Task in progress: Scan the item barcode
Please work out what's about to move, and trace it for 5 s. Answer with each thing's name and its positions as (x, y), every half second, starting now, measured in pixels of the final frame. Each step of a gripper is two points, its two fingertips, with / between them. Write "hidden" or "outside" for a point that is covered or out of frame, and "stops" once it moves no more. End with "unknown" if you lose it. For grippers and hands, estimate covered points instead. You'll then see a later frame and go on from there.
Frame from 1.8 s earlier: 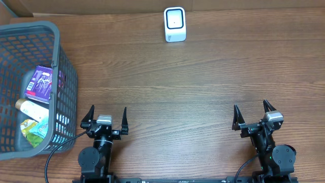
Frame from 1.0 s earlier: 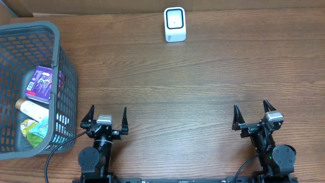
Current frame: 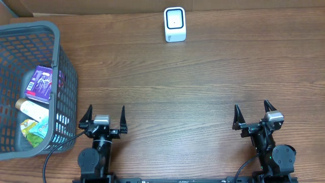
robot's left gripper: (93, 106)/(121, 108) (85, 101)/(115, 101) (68, 80)/(103, 79) (60, 70)/(98, 67) (20, 112)/(46, 84) (4, 128)/(20, 95) (28, 133)/(41, 106) (46, 142)/(57, 119) (48, 141)/(58, 121) (56, 131)/(56, 131) (30, 112)/(30, 112)
robot's right gripper: (236, 105)/(264, 100) (243, 104)/(272, 101) (253, 97)/(287, 92) (243, 81)/(275, 77) (232, 83)/(260, 79) (229, 90)/(256, 88) stops

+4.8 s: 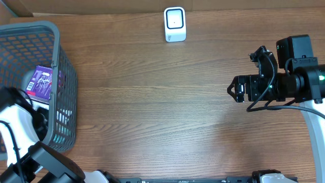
teal packet: hidden (11, 89) (81, 56) (119, 67) (138, 76) (145, 83) (152, 90) (160, 86) stops
robot's left gripper: (51, 129)/(51, 128) (7, 87)/(7, 86) (82, 59)/(82, 59) (126, 70)/(126, 70) (139, 77)/(139, 77) (146, 82)/(146, 82) (147, 85)/(156, 83) (106, 56)/(121, 51) (13, 112)/(32, 89) (20, 133)/(35, 110) (20, 141)/(35, 124)

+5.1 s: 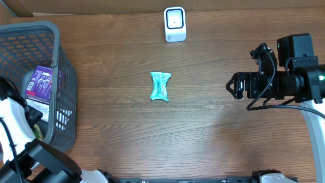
teal packet: (160, 86) (160, 86) (160, 86) (160, 86) (160, 86) (160, 86) (163, 87) (166, 87) stops
green and yellow pouch: (29, 133) hidden hidden hidden (32, 55) (115, 43) (146, 78) (149, 84) stops
robot's left gripper: (18, 138)/(33, 123) (25, 143)/(41, 130) (34, 144)/(39, 140) (38, 121)/(39, 121) (26, 53)/(27, 52) (129, 55)/(130, 55) (144, 85)/(145, 85) (140, 90)/(154, 91) (59, 51)/(78, 42) (27, 106)/(37, 91) (53, 119)/(61, 106)

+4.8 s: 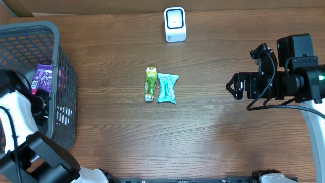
white tube with gold cap: (39, 110) (38, 105) (38, 100) (50, 94) (115, 84) (179, 74) (189, 78) (188, 81) stops
robot's left gripper: (47, 117)/(56, 103) (57, 123)/(65, 110) (59, 117)/(59, 117) (30, 92)/(30, 92) (91, 58)/(91, 58) (182, 80)/(182, 80) (183, 95)/(194, 95) (120, 31)/(140, 27) (24, 73)/(41, 58) (30, 92)/(44, 77) (39, 99)/(48, 84)

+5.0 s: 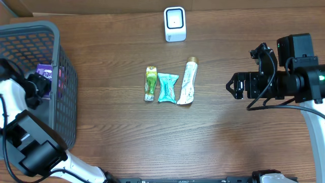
teal packet: (168, 88) (168, 88) (168, 88) (168, 88) (168, 88) (168, 88) (180, 92) stops
green and yellow pouch: (151, 84) (151, 84) (151, 84) (151, 84) (151, 84) (152, 83) (169, 87) stops
white tube with gold cap: (188, 81) (188, 81) (188, 81) (188, 81) (188, 81) (188, 81) (199, 84) stops
purple package: (46, 82) (49, 81) (33, 64) (58, 53) (122, 71) (129, 83) (146, 83) stops
robot's left gripper: (39, 99)/(48, 84) (50, 91)/(50, 91) (26, 74)/(27, 74) (56, 70)/(56, 70) (117, 81)/(117, 81) (128, 90)/(128, 89) (142, 93)/(149, 89) (120, 61)/(140, 55) (102, 43)/(135, 43) (82, 46)/(114, 42) (87, 48)/(116, 45)
robot's right gripper: (227, 88)/(254, 86) (227, 89)/(253, 87) (227, 89)/(253, 88) (227, 88)/(253, 87) (227, 89)/(253, 87) (227, 88)/(253, 87) (227, 87)/(253, 86) (222, 85)/(247, 84) (212, 84)/(230, 80) (200, 86)/(215, 82) (199, 92)/(212, 89)

